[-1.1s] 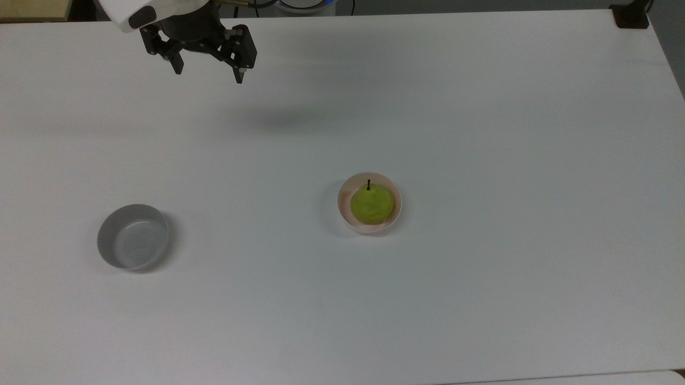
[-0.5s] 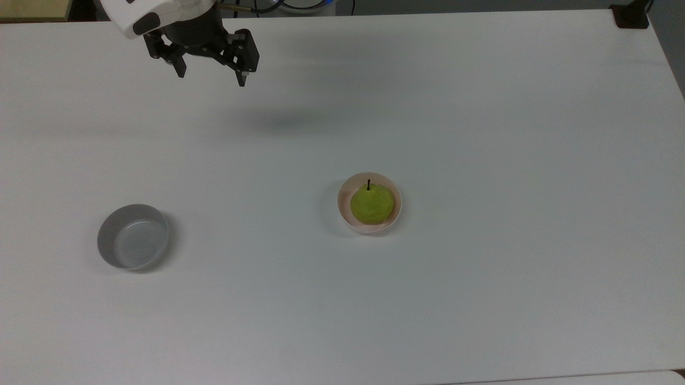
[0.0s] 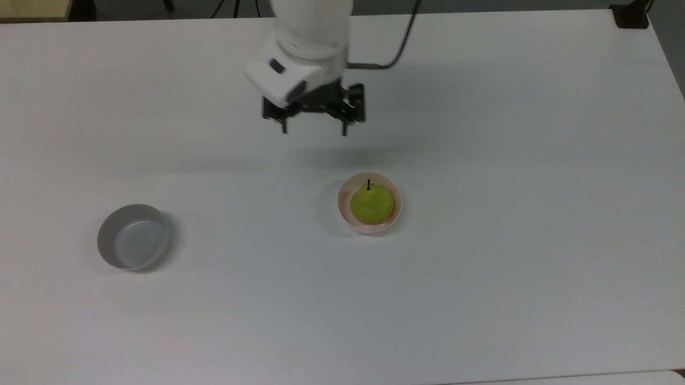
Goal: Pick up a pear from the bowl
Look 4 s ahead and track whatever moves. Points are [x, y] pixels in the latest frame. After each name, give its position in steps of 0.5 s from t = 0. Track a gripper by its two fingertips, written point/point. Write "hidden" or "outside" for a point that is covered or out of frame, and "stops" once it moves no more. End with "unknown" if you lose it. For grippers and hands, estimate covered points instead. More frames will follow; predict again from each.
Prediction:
green pear: [371, 203] [372, 203] [372, 205] [371, 205] [338, 191] [259, 180] [232, 181] [233, 187] [233, 187]
black robot gripper: [285, 133]/[345, 136] [343, 183]/[399, 185] [353, 204]/[400, 205] [352, 204]/[393, 206] [314, 188]/[361, 192] [235, 177]/[281, 183] [208, 179]/[252, 184] [207, 181]/[252, 187] [179, 145]/[239, 154]

